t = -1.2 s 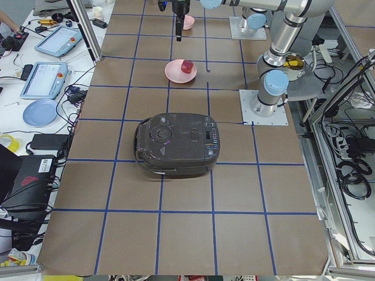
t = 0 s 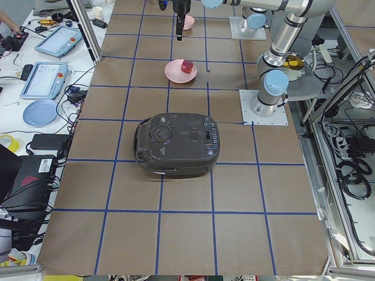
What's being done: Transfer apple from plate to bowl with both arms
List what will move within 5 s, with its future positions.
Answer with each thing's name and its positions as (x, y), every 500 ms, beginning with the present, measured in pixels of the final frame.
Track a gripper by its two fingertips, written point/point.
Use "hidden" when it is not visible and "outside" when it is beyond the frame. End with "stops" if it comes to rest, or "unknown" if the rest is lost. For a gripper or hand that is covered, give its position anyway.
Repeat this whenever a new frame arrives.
red apple: (187, 66) (187, 66) (187, 66) (187, 66) (187, 66) (187, 66) (187, 66) (183, 60) (179, 54) (178, 51) (178, 50)
robot's left gripper: (179, 42)/(181, 31) (180, 43)/(182, 32) (180, 43)/(182, 32) (181, 43)/(183, 32) (184, 57)/(187, 48) (186, 70)/(190, 60) (185, 72)/(188, 64) (182, 69)/(185, 62) (177, 60)/(177, 52) (178, 57)/(176, 49) (178, 57)/(176, 49)
robot's right gripper: outside outside outside outside outside (179, 1)/outside (182, 18)/(182, 12) (185, 25)/(185, 20) (183, 20)/(183, 20) (181, 21)/(181, 21) (182, 33)/(182, 33)

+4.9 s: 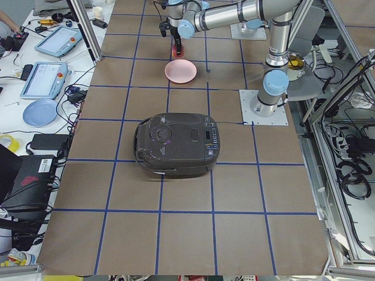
red apple: (178, 51) (180, 45) (182, 40) stops
robot's left gripper: (178, 57)/(176, 49) (181, 54)/(177, 46) (186, 46)/(179, 38) (186, 42)/(179, 34) (187, 43)/(181, 35) (186, 42)/(180, 35) (186, 41)/(179, 32) (181, 37)/(175, 27) (187, 25)/(183, 14) (190, 24)/(189, 13) (180, 36)/(182, 25)
robot's right gripper: (182, 31)/(182, 31) (184, 40)/(185, 39) (178, 32)/(179, 27) (172, 11)/(174, 4) (174, 4)/outside (174, 4)/outside (174, 3)/outside (174, 3)/outside outside outside outside

